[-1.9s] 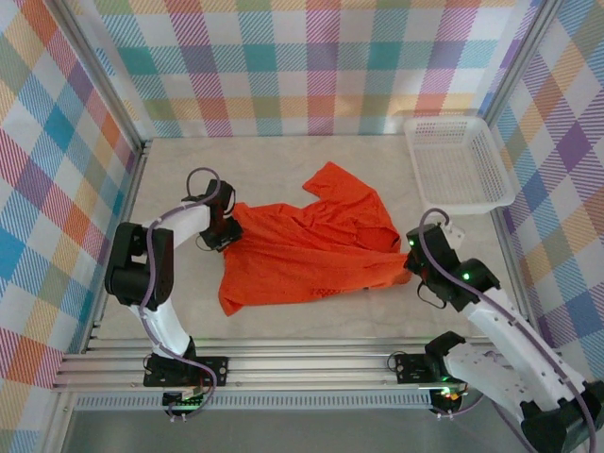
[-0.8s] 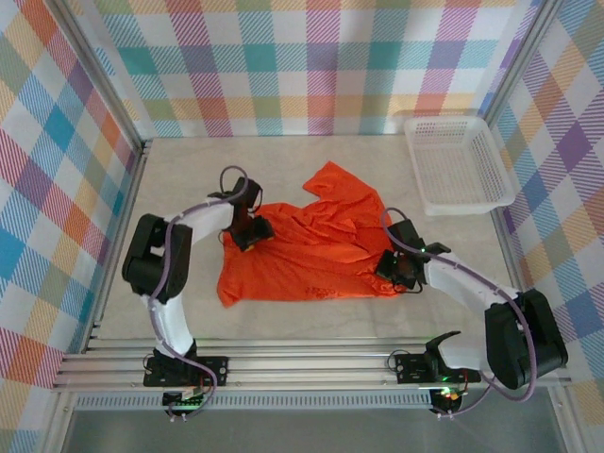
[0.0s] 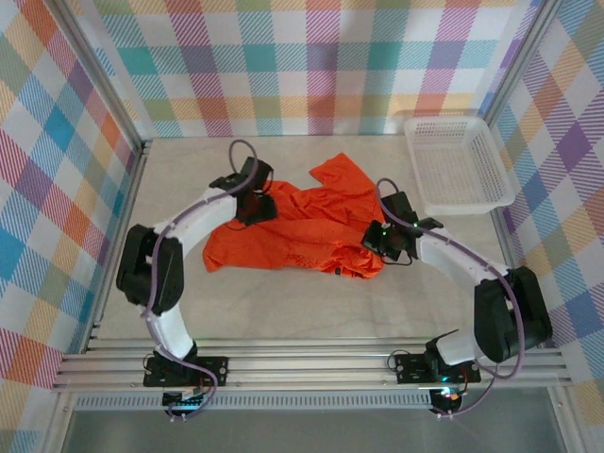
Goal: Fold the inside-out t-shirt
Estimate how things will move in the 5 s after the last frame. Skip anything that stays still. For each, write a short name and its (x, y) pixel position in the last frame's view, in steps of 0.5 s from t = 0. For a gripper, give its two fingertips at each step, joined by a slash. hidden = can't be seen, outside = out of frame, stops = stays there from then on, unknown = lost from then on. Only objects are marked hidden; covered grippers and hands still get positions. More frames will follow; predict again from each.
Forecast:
robot's left gripper: (259, 217)/(271, 214) (317, 250)/(331, 246) (357, 245)/(371, 243) (359, 253)/(360, 253) (358, 251)/(358, 251) (339, 243)/(339, 243) (320, 261)/(327, 262) (258, 245)/(269, 242) (213, 264)/(222, 260) (226, 282)/(234, 277) (225, 277)/(226, 277)
robot's right gripper: (367, 243)/(368, 243) (370, 220)/(382, 229) (390, 230)/(396, 234) (375, 233)/(381, 238) (366, 235)/(367, 235) (374, 224)/(374, 224) (389, 212)/(389, 212) (392, 234)/(392, 234) (397, 236)/(397, 236) (395, 235)/(395, 235) (392, 234)/(392, 234)

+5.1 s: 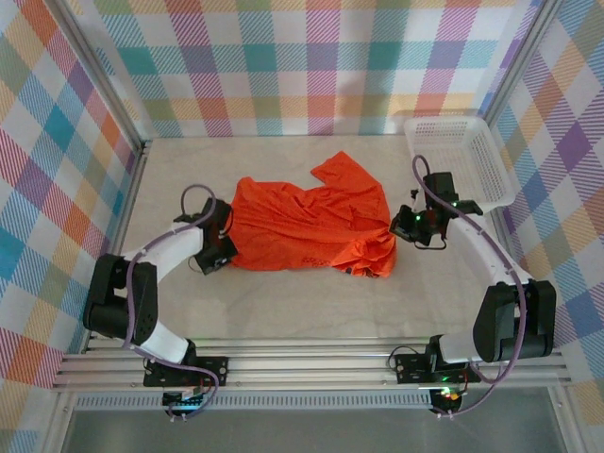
orange t-shirt: (311, 222) (310, 231) (308, 240) stops
robot's left gripper: (223, 264)/(223, 264) (152, 196)/(152, 196) (203, 243)/(203, 243) (218, 251)/(218, 251) stops
robot's right gripper: (392, 230)/(392, 230) (443, 191)/(443, 191) (398, 233)/(399, 234) (401, 223)/(413, 229) (382, 261)/(382, 261) (387, 263)/(402, 269) (387, 255)/(392, 257) (379, 251)/(389, 255) (381, 255)/(386, 257) (384, 254)/(388, 255) (379, 260)/(386, 263)

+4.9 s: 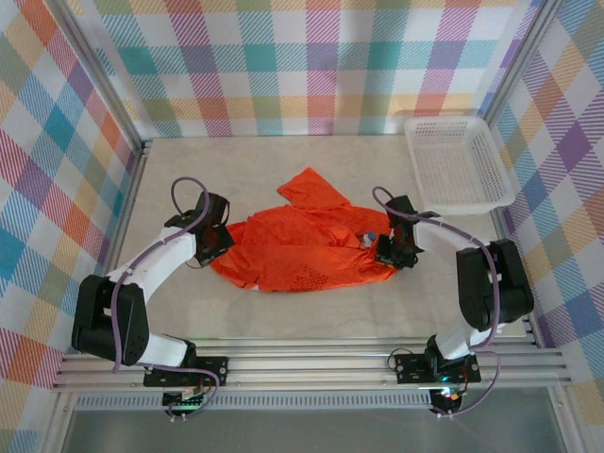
orange t-shirt: (307, 242) (307, 242) (300, 225) (293, 237) (293, 237) (293, 237) (294, 237) (300, 238) (303, 221) (294, 169) (298, 198)
robot's left gripper: (219, 249)/(219, 249) (218, 249)/(218, 249) (179, 245)/(179, 245) (182, 246)/(182, 246) (190, 245)/(191, 245) (191, 250)/(192, 250) (192, 250)/(192, 250) (193, 251)/(193, 250) (190, 236)/(190, 236) (137, 122)/(137, 122) (185, 181)/(185, 181)
robot's right gripper: (380, 261)/(387, 263) (381, 258)/(381, 258) (427, 226)/(427, 226) (428, 237)/(435, 244) (368, 254)/(379, 259) (296, 257)/(314, 256) (317, 261)/(318, 261) (395, 268)/(395, 268) (390, 233)/(390, 233) (454, 129)/(454, 129) (426, 153)/(426, 153)

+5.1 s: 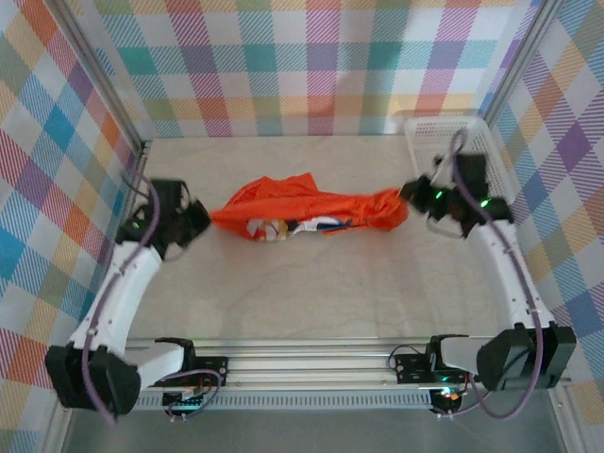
orange t-shirt: (300, 209) (307, 228) (307, 228) (307, 228) (307, 228) (307, 228) (299, 201) (292, 173) (285, 145) (289, 140) (293, 135)
robot's left gripper: (205, 220)/(205, 220) (195, 265)/(216, 254) (231, 245)/(239, 241) (240, 237)/(248, 233) (237, 232)/(253, 224) (246, 232)/(248, 231) (236, 206)/(237, 206) (166, 93)/(166, 93) (119, 89)/(119, 88) (163, 165)/(163, 165) (193, 196)/(193, 196)
robot's right gripper: (401, 192)/(401, 192) (419, 259)/(419, 259) (423, 254)/(423, 254) (418, 254)/(418, 254) (414, 253)/(414, 253) (414, 254)/(414, 254) (417, 243)/(417, 243) (450, 125)/(450, 125) (467, 101)/(468, 101) (429, 179)/(429, 179) (412, 186)/(412, 186)

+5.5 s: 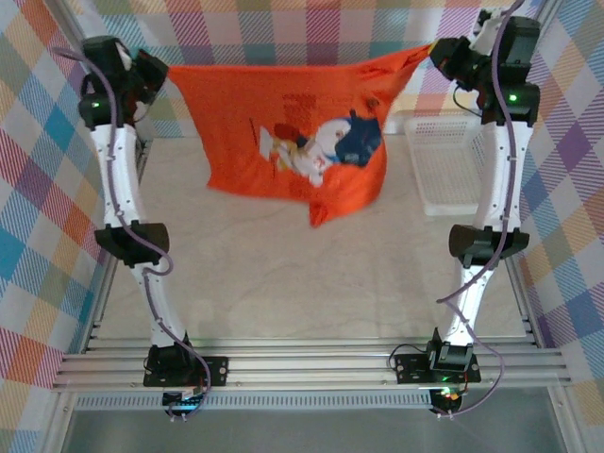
orange t-shirt: (297, 130) (297, 129) (297, 220) (295, 254) (295, 254) (297, 250) (299, 235) (296, 215) (293, 195) (294, 203) (296, 218)
robot's left gripper: (162, 68)/(162, 67) (157, 121)/(157, 120) (192, 260)/(192, 260) (192, 267)/(192, 267) (196, 273)/(196, 273) (207, 263)/(207, 263) (218, 223)/(218, 223) (219, 186)/(219, 186) (206, 196)/(206, 196) (196, 270)/(196, 270) (178, 292)/(192, 280)
robot's right gripper: (433, 49)/(433, 49) (417, 127)/(417, 127) (395, 258)/(395, 258) (399, 271)/(400, 271) (398, 269)/(399, 269) (394, 263)/(394, 263) (366, 245)/(366, 245) (366, 199)/(366, 199) (370, 195)/(370, 196) (378, 275)/(378, 275) (386, 294)/(398, 301)

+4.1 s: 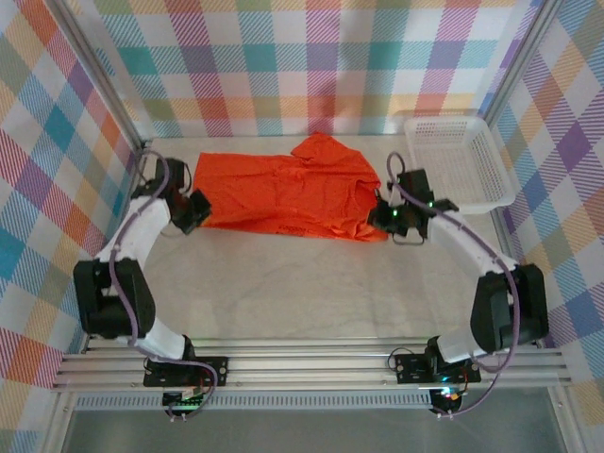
orange t-shirt: (293, 191) (294, 206) (296, 222) (296, 225) stops
robot's left gripper: (208, 217)/(208, 217) (195, 281)/(195, 281) (173, 292)/(190, 276) (226, 253)/(238, 244) (234, 244)/(245, 236) (234, 245)/(244, 238) (215, 256)/(223, 251) (213, 254)/(221, 249) (216, 241)/(227, 234) (202, 260)/(215, 252) (186, 248)/(205, 236)
robot's right gripper: (369, 220)/(369, 220) (381, 288)/(381, 288) (388, 292)/(402, 301) (363, 300)/(367, 301) (354, 301)/(365, 303) (362, 297)/(362, 297) (364, 305)/(364, 305) (351, 317)/(364, 321) (345, 271)/(362, 277) (361, 268)/(378, 277) (355, 247)/(381, 257)

